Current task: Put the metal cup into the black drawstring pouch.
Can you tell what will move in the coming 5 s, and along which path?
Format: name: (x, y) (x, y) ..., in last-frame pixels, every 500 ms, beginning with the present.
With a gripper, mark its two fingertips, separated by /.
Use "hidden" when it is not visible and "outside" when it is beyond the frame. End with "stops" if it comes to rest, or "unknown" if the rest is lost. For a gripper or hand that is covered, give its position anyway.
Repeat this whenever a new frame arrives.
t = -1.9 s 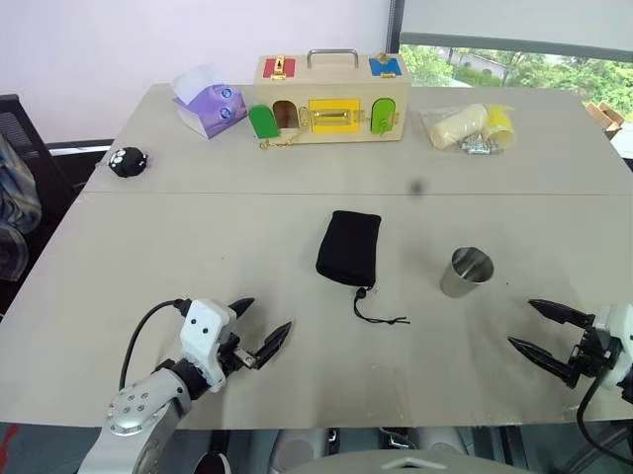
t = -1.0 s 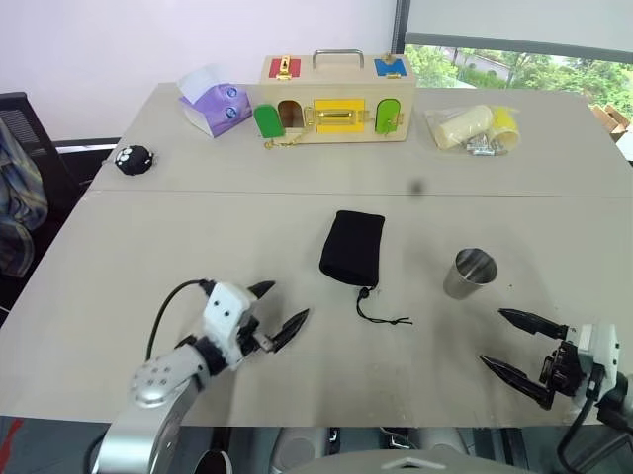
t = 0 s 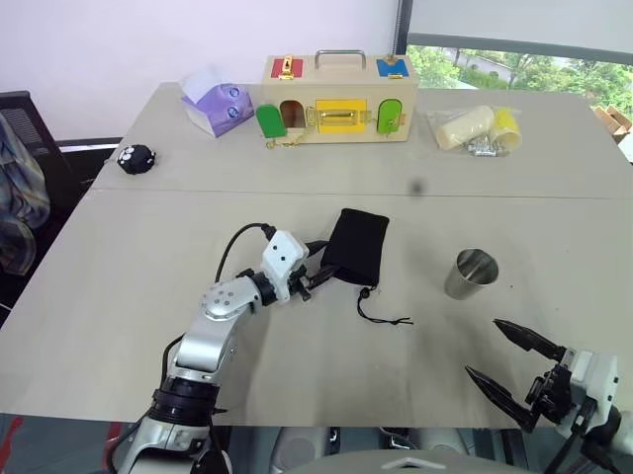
black drawstring pouch: (356, 248) (366, 255) (348, 236) (356, 229) (374, 222) (363, 206) (360, 206) (356, 205) (350, 201) (348, 197) (347, 192)
metal cup: (472, 274) (472, 274) (480, 279) (455, 244) (378, 270) (384, 233) (383, 220) (381, 206) (373, 196) stops
left gripper: (329, 242)/(341, 266) (336, 245)/(337, 251) (318, 227)/(320, 232) (329, 227)/(331, 232) (352, 214)/(354, 219) (354, 206)/(356, 211) (360, 209)/(362, 214) (365, 212)/(368, 217) (365, 211)/(368, 215) (366, 205)/(369, 209) (368, 199)/(371, 203)
right gripper: (494, 319)/(465, 365) (497, 255)/(463, 300) (479, 282)/(473, 305) (456, 253)/(448, 261) (377, 279)/(373, 285) (372, 234)/(368, 238) (370, 221)/(366, 225) (369, 208)/(365, 212) (361, 201)/(357, 205) (368, 199)/(364, 203) (375, 198)/(371, 202)

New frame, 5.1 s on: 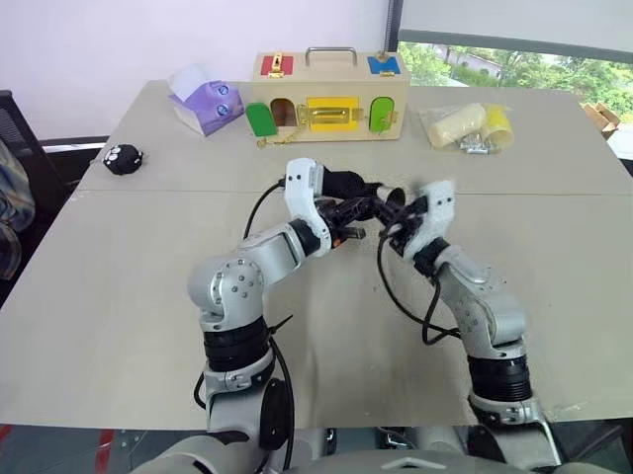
black drawstring pouch: (346, 191) (353, 188) (354, 188) (358, 197) (361, 214) (362, 212) (363, 210) (366, 207) (372, 195) (372, 181) (372, 187)
metal cup: (376, 196) (374, 186) (365, 186) (365, 197) (366, 214) (367, 212) (368, 211) (370, 208) (374, 195) (373, 178) (374, 182)
left gripper: (368, 198)/(371, 201) (372, 196)/(375, 200) (374, 193)/(377, 197) (372, 193)/(375, 197) (372, 194)/(374, 198) (370, 193)/(373, 197) (368, 191)/(371, 195) (368, 189)/(371, 193) (372, 179)/(382, 188) (368, 161)/(394, 181) (359, 144)/(391, 171)
right gripper: (377, 198)/(373, 201) (378, 191)/(374, 196) (369, 196)/(365, 200) (378, 200)/(373, 206) (373, 218)/(368, 227) (385, 218)/(373, 233) (398, 217)/(378, 239) (411, 192)/(396, 206) (412, 144)/(408, 149) (390, 103)/(386, 111) (390, 78)/(385, 86)

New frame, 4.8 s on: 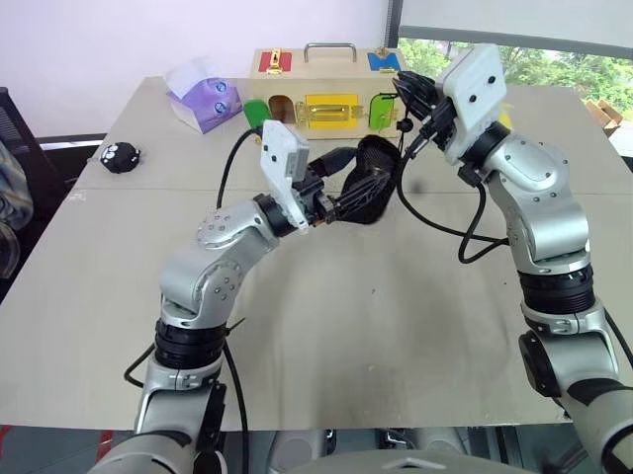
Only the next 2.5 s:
black drawstring pouch: (371, 181) (373, 196) (375, 214) (371, 209) (364, 213) (351, 256)
metal cup: (373, 176) (375, 192) (378, 210) (373, 206) hidden hidden
left gripper: (357, 150)/(390, 176) (361, 136)/(393, 164) (364, 125)/(394, 155) (378, 144)/(384, 151) (383, 176)/(391, 183) (313, 217)/(332, 242)
right gripper: (398, 72)/(393, 80) (379, 88)/(375, 96) (362, 107)/(357, 114) (363, 106)/(358, 114) (427, 0)/(422, 0) (431, 165)/(400, 206)

